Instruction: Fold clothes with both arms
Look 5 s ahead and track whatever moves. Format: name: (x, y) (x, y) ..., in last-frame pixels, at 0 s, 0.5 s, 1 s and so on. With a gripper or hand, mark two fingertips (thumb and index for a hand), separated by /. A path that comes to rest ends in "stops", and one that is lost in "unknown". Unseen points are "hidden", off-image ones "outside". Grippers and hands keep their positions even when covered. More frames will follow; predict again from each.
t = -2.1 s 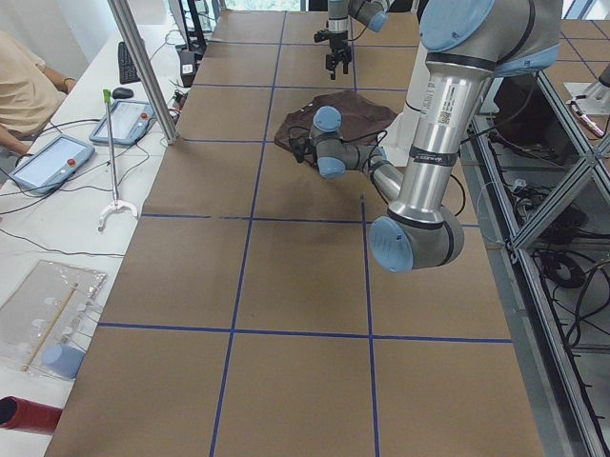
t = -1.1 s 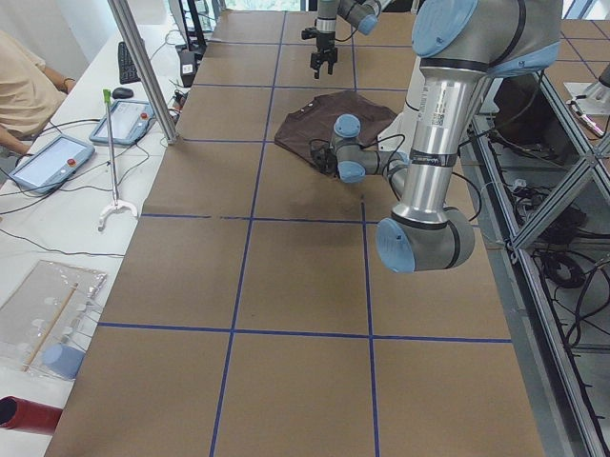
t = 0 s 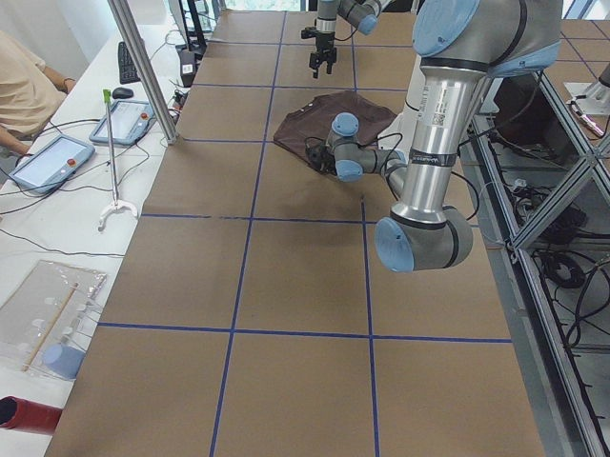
dark brown T-shirt: (335, 129) (317, 135) (299, 142) (281, 148) stops
robot's left gripper: (326, 169)/(326, 169) (293, 165)/(293, 164) (234, 153)/(234, 152) (237, 146)/(235, 137) (245, 146)/(243, 136) (246, 146)/(243, 136) (246, 146)/(244, 136) (246, 146)/(244, 136) (247, 145)/(244, 135) (279, 143)/(275, 133) (326, 170)/(322, 161)
robot's right gripper: (316, 78)/(329, 74) (315, 78)/(328, 74) (312, 82)/(325, 78) (318, 107)/(331, 103) (323, 126)/(334, 121) (326, 126)/(336, 121) (330, 128)/(338, 123) (333, 127)/(336, 125) (335, 125)/(335, 125) (335, 121)/(336, 121) (336, 120)/(336, 120)

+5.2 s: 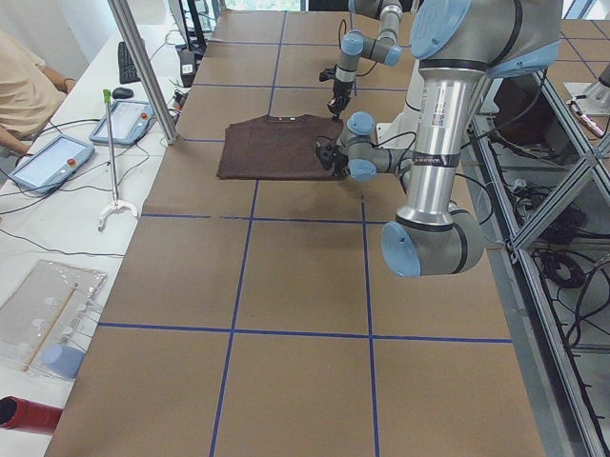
dark brown T-shirt: (280, 149) (280, 149) (281, 148) (286, 146) (292, 144) (289, 145) (283, 145) (277, 146) stops
robot's left gripper: (334, 175)/(329, 165) (338, 180)/(333, 171) (343, 179)/(339, 173) (344, 172)/(344, 172) (353, 149)/(353, 149) (323, 136)/(322, 135) (284, 145)/(284, 145) (261, 160)/(260, 159) (228, 176)/(224, 164) (233, 194)/(234, 171) (192, 239)/(207, 216)
robot's right gripper: (336, 120)/(336, 120) (336, 120)/(336, 120) (336, 120)/(336, 120) (336, 118)/(336, 118) (343, 107)/(343, 107) (316, 93)/(317, 93) (282, 99)/(283, 99) (261, 114)/(261, 114) (229, 106)/(239, 104) (222, 72)/(235, 68) (232, 34)/(238, 26)

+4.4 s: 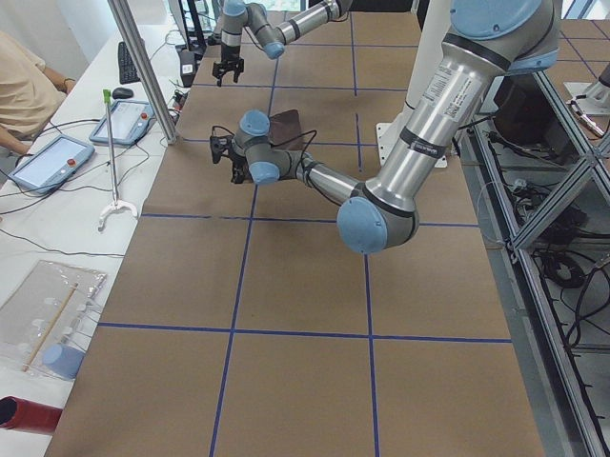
human hand on the left: (36, 149)/(37, 154) outside outside outside outside (21, 54)/(25, 57) (39, 62)/(45, 68) (56, 70)/(61, 78) (71, 79)/(76, 86) (84, 87)/(89, 92) (86, 88)/(91, 93)
robot's left gripper: (234, 186)/(233, 164) (200, 231)/(212, 209) (183, 274)/(202, 247) (226, 305)/(239, 275) (252, 312)/(263, 282) (248, 297)/(261, 268) (247, 294)/(260, 265) (243, 290)/(257, 261) stops
robot's right gripper: (221, 79)/(235, 75) (230, 41)/(236, 33) (255, 14)/(258, 7) (274, 22)/(275, 14) (278, 24)/(279, 16) (279, 24)/(280, 16) (279, 24)/(280, 16) (280, 23)/(282, 15) stops

